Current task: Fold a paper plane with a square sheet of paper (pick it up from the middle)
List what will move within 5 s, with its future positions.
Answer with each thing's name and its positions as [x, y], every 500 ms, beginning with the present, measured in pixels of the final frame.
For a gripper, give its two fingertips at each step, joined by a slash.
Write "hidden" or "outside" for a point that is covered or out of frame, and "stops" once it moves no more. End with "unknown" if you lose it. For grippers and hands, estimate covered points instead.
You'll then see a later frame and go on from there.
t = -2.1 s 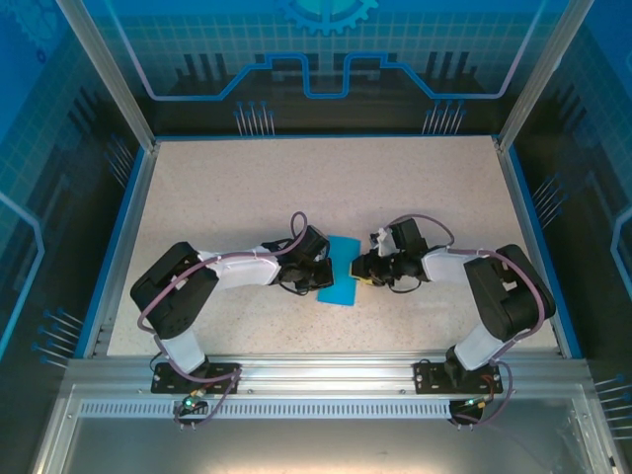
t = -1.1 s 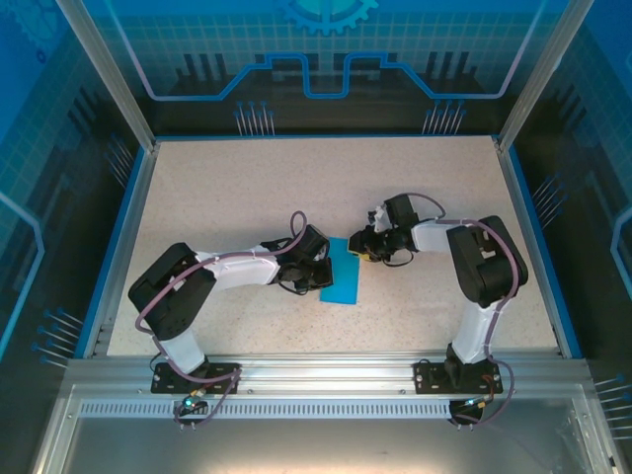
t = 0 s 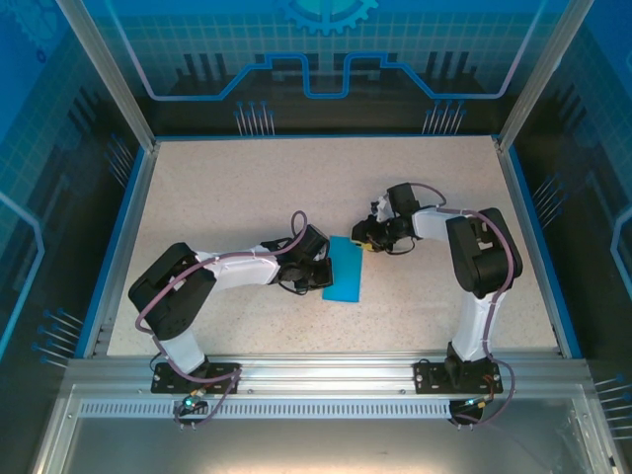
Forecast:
robot's left gripper: [328, 283]/[329, 283] [327, 283]/[328, 283] [321, 272]/[333, 269] [319, 279]/[334, 273] [319, 282]/[334, 276] [320, 284]/[336, 278] [325, 285]/[338, 279] [330, 275]/[338, 271] [335, 269]/[342, 266] stops
robot's right gripper: [350, 240]/[357, 244] [351, 236]/[357, 241] [353, 227]/[362, 232] [361, 251]/[373, 256] [355, 276]/[365, 280] [351, 277]/[361, 281] [351, 277]/[361, 281] [355, 270]/[372, 274] [338, 302]/[360, 290] [322, 299]/[344, 283] [331, 293]/[344, 283]

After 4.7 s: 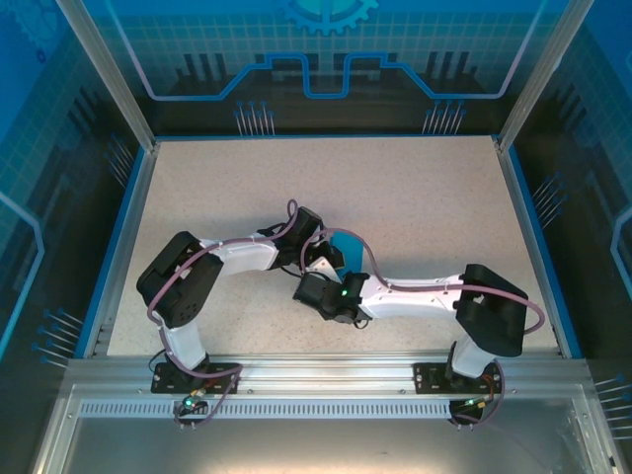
robot's left gripper: [335, 270]/[342, 266] [336, 269]/[343, 265] [330, 269]/[340, 264] [311, 268]/[324, 261] [313, 273]/[326, 268] [319, 282]/[331, 278] [323, 281]/[335, 278] stops
robot's right gripper: [326, 298]/[347, 283] [335, 291]/[343, 285] [337, 286]/[337, 286] [340, 281]/[341, 281] [342, 273]/[343, 272] [348, 273]/[349, 273] [349, 269]/[350, 268] [353, 270]/[354, 269] stops

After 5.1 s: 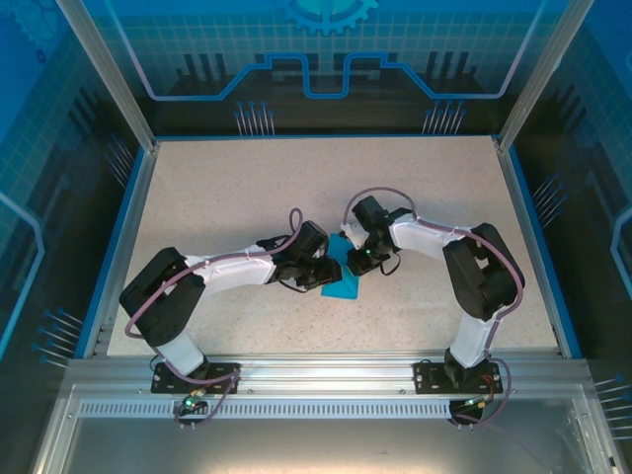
robot's left gripper: [327, 282]/[338, 278] [327, 282]/[338, 279] [327, 282]/[337, 279] [327, 282]/[337, 279] [327, 282]/[337, 279] [339, 273]/[340, 273] [341, 265]/[342, 265] [341, 268]/[342, 268] stops
robot's right gripper: [353, 271]/[355, 270] [354, 273]/[356, 272] [353, 271]/[355, 270] [354, 271]/[356, 270] [355, 271]/[357, 270] [355, 272]/[357, 271] [355, 272]/[357, 271] [354, 272]/[357, 271] [352, 271]/[357, 268] [348, 270]/[351, 269] [339, 283]/[342, 283]

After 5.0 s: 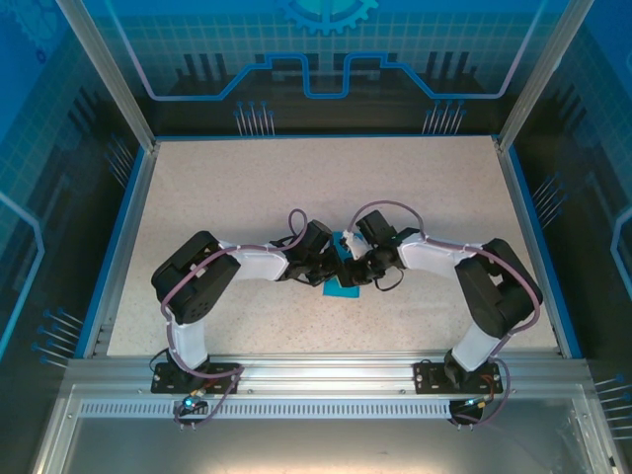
robot's left gripper: [340, 271]/[341, 270] [340, 271]/[341, 270] [340, 271]/[341, 270] [340, 271]/[341, 270] [340, 271]/[341, 271] [340, 271]/[341, 271] [340, 271]/[341, 271] [341, 271]/[341, 271] [346, 265]/[350, 263] [353, 277]/[357, 275] [346, 275]/[350, 273]
robot's right gripper: [339, 283]/[342, 283] [345, 288]/[347, 288] [348, 290]/[351, 289] [353, 293]/[355, 293] [359, 294]/[362, 295] [365, 298]/[368, 299] [362, 289]/[366, 290] stops

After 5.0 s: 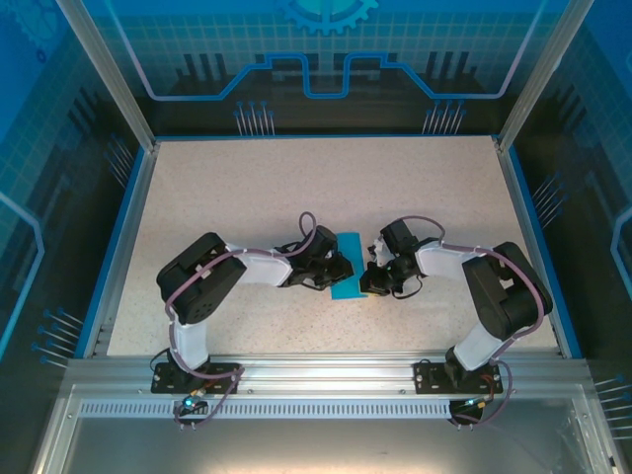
robot's left gripper: [346, 275]/[350, 273] [337, 267]/[341, 265] [326, 259]/[330, 257] [331, 253]/[335, 250] [348, 274]/[352, 272] [348, 273]/[351, 272] [348, 273]/[351, 272] [348, 274]/[350, 273] [347, 274]/[351, 272] [343, 270]/[346, 268] [340, 272]/[344, 270]
robot's right gripper: [362, 292]/[363, 292] [361, 292]/[362, 292] [361, 291]/[362, 292] [360, 291]/[362, 292] [360, 291]/[362, 292] [361, 291]/[364, 291] [359, 290]/[362, 290] [361, 294]/[364, 295] [364, 288]/[371, 290] [357, 278]/[367, 280] [356, 277]/[366, 279]

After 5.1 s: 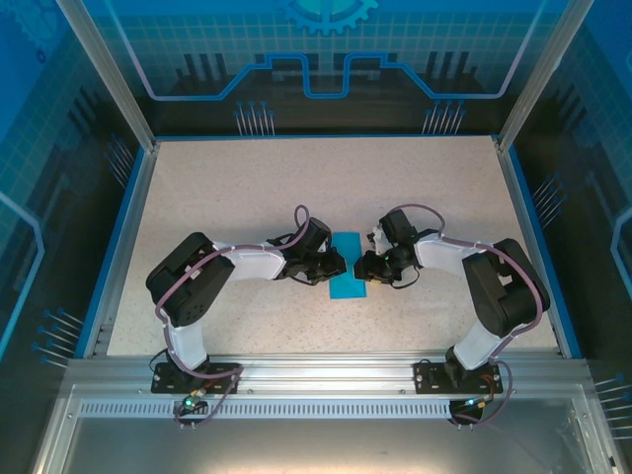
blue folded paper: [346, 265] [346, 265] [345, 265] [374, 246] [378, 247] [364, 261] [350, 276] stops
robot's left gripper: [340, 272]/[344, 270] [338, 275]/[341, 273] [337, 275]/[340, 274] [320, 255]/[325, 253] [287, 259]/[296, 256] [254, 265]/[264, 258] [290, 278]/[307, 270] [324, 284]/[338, 280] [326, 285]/[340, 280] [328, 283]/[341, 279] [330, 279]/[341, 275]
robot's right gripper: [356, 277]/[366, 279] [353, 275]/[362, 277] [356, 277]/[357, 277] [378, 259]/[378, 259] [391, 259]/[391, 259] [342, 294]/[351, 288] [364, 275]/[382, 277] [363, 283]/[378, 286] [362, 281]/[376, 285] [361, 282]/[372, 285] [359, 279]/[370, 282]

